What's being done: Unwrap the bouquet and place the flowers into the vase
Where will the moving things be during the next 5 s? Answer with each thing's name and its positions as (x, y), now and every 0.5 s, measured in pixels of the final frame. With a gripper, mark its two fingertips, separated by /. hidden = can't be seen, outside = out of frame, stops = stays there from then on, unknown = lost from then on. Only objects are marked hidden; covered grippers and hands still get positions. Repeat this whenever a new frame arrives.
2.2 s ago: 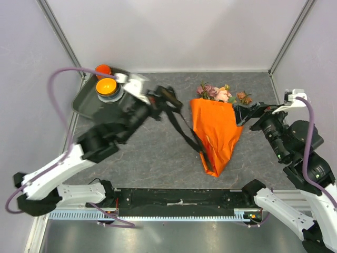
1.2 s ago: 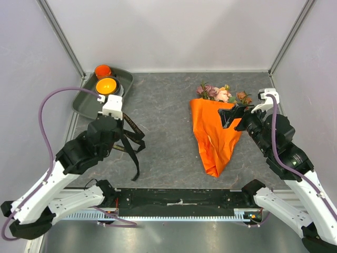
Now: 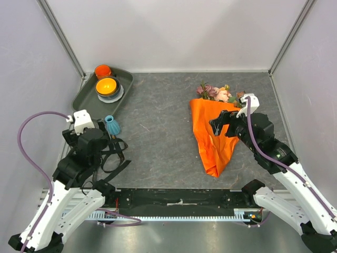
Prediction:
orange wrapping paper: (217, 133) (217, 133) (217, 133) (222, 135) (230, 138) (237, 140) (238, 138) (240, 134) (235, 134) (224, 132) (221, 132)
rust-brown rose stem: (233, 122) (233, 122) (233, 122) (233, 122) (233, 122) (233, 122) (234, 120) (236, 116) stops
peach rose stem: (221, 120) (221, 120) (221, 120) (221, 120) (221, 120) (221, 120) (222, 118) (225, 114) stops
robot's left gripper: (79, 136)/(99, 129) (127, 118)/(141, 120) (186, 135)/(192, 139) (196, 146)/(202, 149) (194, 145)/(201, 149) (194, 146)/(200, 150) (206, 138)/(207, 139) (190, 139)/(198, 143) (181, 138)/(188, 143) (164, 140)/(171, 147) (166, 146)/(173, 152)
robot's right gripper: (211, 121)/(229, 118) (210, 128)/(227, 126) (209, 139)/(228, 136) (223, 136)/(243, 139) (257, 124)/(275, 137) (219, 127)/(238, 130) (226, 128)/(242, 135) (226, 126)/(241, 134) (196, 127)/(210, 129) (179, 127)/(194, 124) (223, 114)/(239, 121)

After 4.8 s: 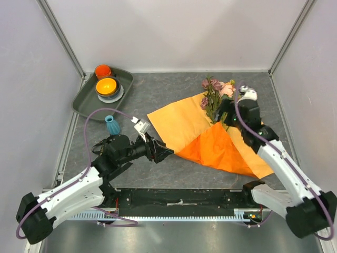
orange wrapping paper: (221, 132) (221, 132) (223, 134) (220, 139) (218, 143) stops
robot's left gripper: (166, 144)/(173, 150) (166, 145)/(173, 151) (172, 140)/(179, 146) (192, 154)/(197, 157) (190, 175)/(194, 178) (187, 161)/(194, 166) (179, 159)/(186, 165) (174, 159)/(181, 165) stops
robot's right gripper: (215, 112)/(232, 116) (211, 136)/(224, 142) (207, 167)/(218, 172) (208, 176)/(218, 173) (207, 136)/(222, 140) (228, 115)/(236, 121) (231, 121)/(236, 126) (232, 122)/(233, 124) (233, 118)/(235, 119) (235, 116)/(236, 117) (230, 123)/(234, 126)

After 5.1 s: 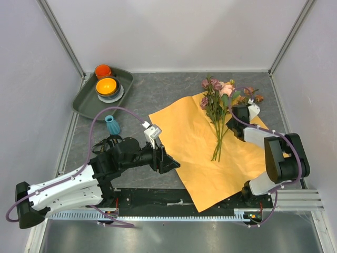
rust-brown rose stem: (239, 115) (205, 83) (176, 81) (156, 99) (155, 101) (138, 95) (91, 70) (86, 71) (90, 72) (87, 74) (88, 82)
robot's left gripper: (173, 158)/(179, 164) (166, 148)/(175, 153) (158, 124)/(164, 125) (160, 115)/(167, 115) (161, 113)/(165, 113) (158, 111)/(158, 111) (108, 88)/(108, 88) (98, 83)/(98, 83) (97, 86)/(97, 86) (97, 88)/(97, 88) (98, 95)/(98, 95)
robot's right gripper: (232, 124)/(232, 124) (221, 84)/(221, 84) (173, 112)/(173, 112) (164, 121)/(164, 121) (162, 124)/(162, 124) (159, 131)/(167, 117) (170, 116)/(183, 107) stops

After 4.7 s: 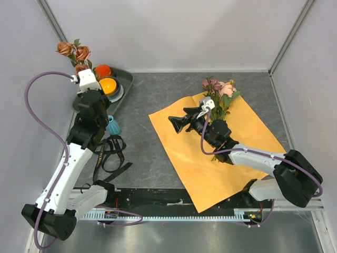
rust-brown rose stem: (87, 77) (89, 87) (91, 90) (94, 87) (98, 84) (109, 83) stops
robot's left gripper: (97, 90)/(97, 90) (100, 99)/(100, 99) (100, 99)/(100, 99) (101, 99)/(101, 99) (99, 104)/(104, 101) (98, 108)/(108, 103) (99, 109)/(112, 103) (110, 108)/(126, 106) (134, 122)/(146, 125) stops
robot's right gripper: (170, 117)/(183, 109) (169, 117)/(183, 109) (169, 118)/(183, 110) (169, 118)/(183, 110) (170, 117)/(183, 109) (170, 117)/(183, 109) (170, 117)/(183, 110) (179, 100)/(195, 101) (216, 115)/(227, 119) (223, 124)/(227, 126) (224, 125)/(224, 125)

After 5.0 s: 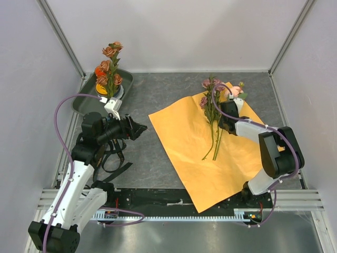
peach rose stem: (229, 115) (209, 105) (188, 95) (170, 88) (166, 94) (136, 89) (104, 85) (84, 79) (70, 74) (67, 68) (67, 72)
robot's left gripper: (135, 123)/(146, 126) (136, 123)/(146, 126) (145, 121)/(152, 124) (164, 106)/(171, 109) (170, 105)/(174, 106) (169, 107)/(169, 107) (128, 101)/(128, 101) (95, 94)/(95, 94) (83, 86)/(83, 86) (82, 81)/(82, 81) (82, 83)/(82, 83)
robot's right gripper: (225, 124)/(225, 124) (230, 93)/(230, 93) (183, 108)/(183, 108) (177, 115)/(177, 115) (172, 120)/(172, 120) (169, 125)/(174, 116) (173, 117)/(184, 107) (172, 118)/(183, 109) stops

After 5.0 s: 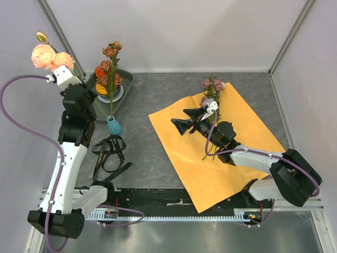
peach rose stem: (67, 73) (74, 84) (78, 87) (80, 90) stops
robot's left gripper: (82, 84)/(82, 84) (88, 94)/(88, 94) (91, 97)/(91, 97) (93, 98)/(93, 98) (93, 98)/(93, 98) (93, 101)/(97, 98) (87, 107)/(102, 96) (102, 110)/(115, 104) (163, 146)/(170, 149) (169, 152)/(176, 156) (168, 152)/(175, 156)
robot's right gripper: (172, 119)/(183, 110) (172, 119)/(183, 110) (172, 120)/(183, 111) (171, 120)/(182, 110) (171, 120)/(182, 111) (171, 120)/(182, 111) (171, 120)/(182, 110) (177, 109)/(192, 105) (212, 111)/(226, 117) (215, 126)/(222, 128) (217, 126)/(221, 127)

